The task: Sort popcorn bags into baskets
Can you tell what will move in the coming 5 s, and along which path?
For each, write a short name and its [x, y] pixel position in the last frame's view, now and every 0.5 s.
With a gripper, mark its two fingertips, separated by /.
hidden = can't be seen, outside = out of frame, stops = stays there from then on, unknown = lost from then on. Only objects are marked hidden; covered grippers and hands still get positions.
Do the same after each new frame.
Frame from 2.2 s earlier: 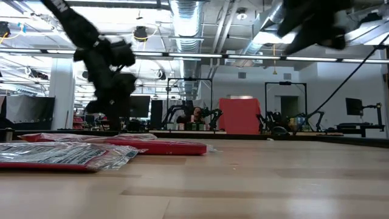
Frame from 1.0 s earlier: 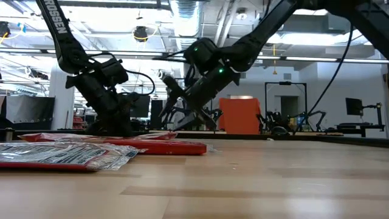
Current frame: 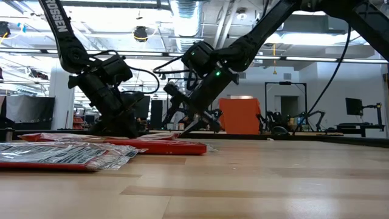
red popcorn bag in clear wrapper: [156, 136] [155, 129] [155, 121] [220, 64] [286, 8] hidden hidden hidden hidden hidden hidden
robot's left gripper: [127, 149]/[127, 149] [127, 149]/[127, 149] [130, 139]/[130, 139] [135, 94]/[135, 93] [136, 78]/[136, 78] [136, 79]/[136, 79] [132, 84]/[132, 84] [130, 88]/[131, 86] [129, 91]/[132, 86] [128, 91]/[133, 84] [96, 105]/[97, 102]
robot's right gripper: [167, 122]/[182, 134] [155, 130]/[169, 139] [165, 123]/[166, 125] [211, 67]/[211, 67] outside outside outside outside outside outside [357, 29]/[354, 44]

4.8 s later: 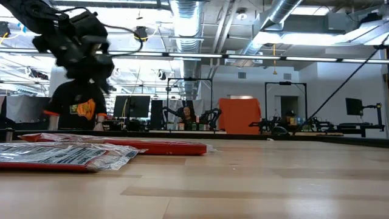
red popcorn bag with printed instructions: [61, 156] [61, 156] [61, 156] [72, 159] [111, 159] [165, 157] [197, 156] [203, 155] [211, 155] stops
red popcorn bag in clear wrapper: [152, 147] [152, 147] [152, 147] [152, 147] [168, 146] [196, 145] [212, 145] stops
robot's left gripper: [108, 99]/[112, 92] [94, 97]/[94, 97] [30, 56]/[30, 56] outside [5, 192]/[5, 192] [158, 171]/[158, 171] [155, 122]/[155, 122] [148, 169]/[148, 169] [140, 188]/[140, 188] [143, 187]/[143, 187] [157, 181]/[157, 181]
robot's right gripper: outside [287, 49]/[288, 60] [233, 80]/[234, 94] [226, 99]/[228, 114] [219, 99]/[224, 113] [246, 119]/[250, 126] [241, 86]/[243, 93] [237, 106]/[245, 117] [239, 140]/[251, 148] [237, 138]/[245, 151] [237, 140]/[242, 148]

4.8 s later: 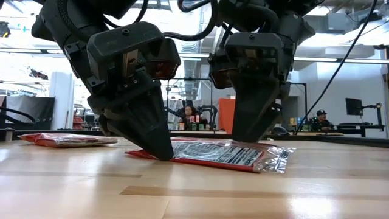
red popcorn bag with printed instructions: [210, 156] [211, 153] [232, 100] [320, 52] hidden hidden hidden hidden hidden hidden hidden
robot's left gripper: [149, 185]/[149, 185] [163, 179]/[163, 179] [166, 103]/[166, 103] [150, 30]/[150, 30] [147, 33]/[147, 33] [150, 37]/[150, 37] [150, 38]/[150, 38] [153, 44]/[154, 42] [181, 116]/[181, 116] [174, 153]/[174, 153] [167, 157]/[167, 157]
robot's right gripper: [237, 138]/[244, 150] [241, 144]/[242, 145] [247, 106]/[247, 106] outside outside outside outside outside [296, 61]/[302, 70] [239, 102]/[243, 108] [224, 102]/[229, 112]

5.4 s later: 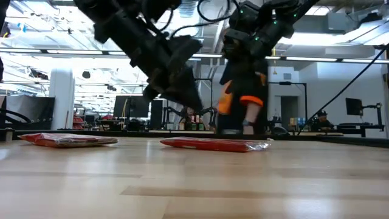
red popcorn bag in clear wrapper: [215, 145] [215, 145] [216, 144] [212, 143] [211, 140] [221, 121] [274, 63] hidden hidden hidden hidden
robot's left gripper: [200, 110]/[200, 110] [185, 123]/[185, 123] [181, 141]/[181, 141] [170, 153]/[170, 153] [169, 153]/[169, 153] [186, 106]/[186, 106] [162, 20]/[162, 20] [160, 29]/[160, 29] [161, 33]/[161, 33] [160, 35]/[160, 35] [142, 53]/[142, 53]
robot's right gripper: [221, 82]/[227, 92] [222, 92]/[228, 101] [220, 89]/[227, 100] [223, 121]/[230, 133] [223, 134]/[228, 147] [223, 120]/[224, 122] [320, 39]/[320, 43] outside outside outside outside

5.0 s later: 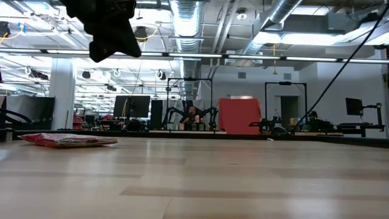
red popcorn bag in clear wrapper: [67, 141] [67, 141] [67, 141] [67, 141] [67, 141] [68, 141] [74, 142] [98, 143] [122, 144] [146, 145] [153, 145]
robot's left gripper: [142, 53]/[142, 53] [139, 56]/[139, 56] [140, 56]/[140, 56] [139, 56]/[139, 56] [131, 63]/[131, 63] [79, 119]/[79, 119] [62, 147]/[62, 147] [98, 161]/[98, 161] [134, 110]/[134, 110] [110, 148]/[110, 148] [106, 153]/[106, 153]
robot's right gripper: outside outside outside outside outside [332, 26]/[332, 28] [258, 35]/[260, 43] [198, 49]/[206, 69] [196, 59]/[202, 76] [196, 61]/[203, 77] [191, 97]/[203, 116]

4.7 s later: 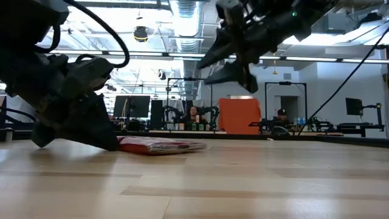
red popcorn bag in clear wrapper: [153, 145] [153, 145] [160, 145] [161, 145] [162, 145] [162, 145] [165, 139] [220, 82] [352, 46] hidden hidden
robot's left gripper: [105, 161]/[105, 161] [112, 120]/[112, 120] [124, 147]/[124, 147] [116, 161]/[116, 161] [115, 164]/[115, 164] [117, 163]/[117, 163] [120, 159]/[120, 159] [131, 87]/[131, 87] [133, 58]/[133, 58] [132, 58]/[132, 58] [136, 60]/[136, 60]
robot's right gripper: [199, 68]/[206, 84] [185, 87]/[196, 107] [186, 88]/[196, 107] [189, 118]/[201, 134] [175, 132]/[187, 147] [174, 133]/[182, 145] [176, 135]/[177, 137] [214, 75]/[215, 76] outside outside outside

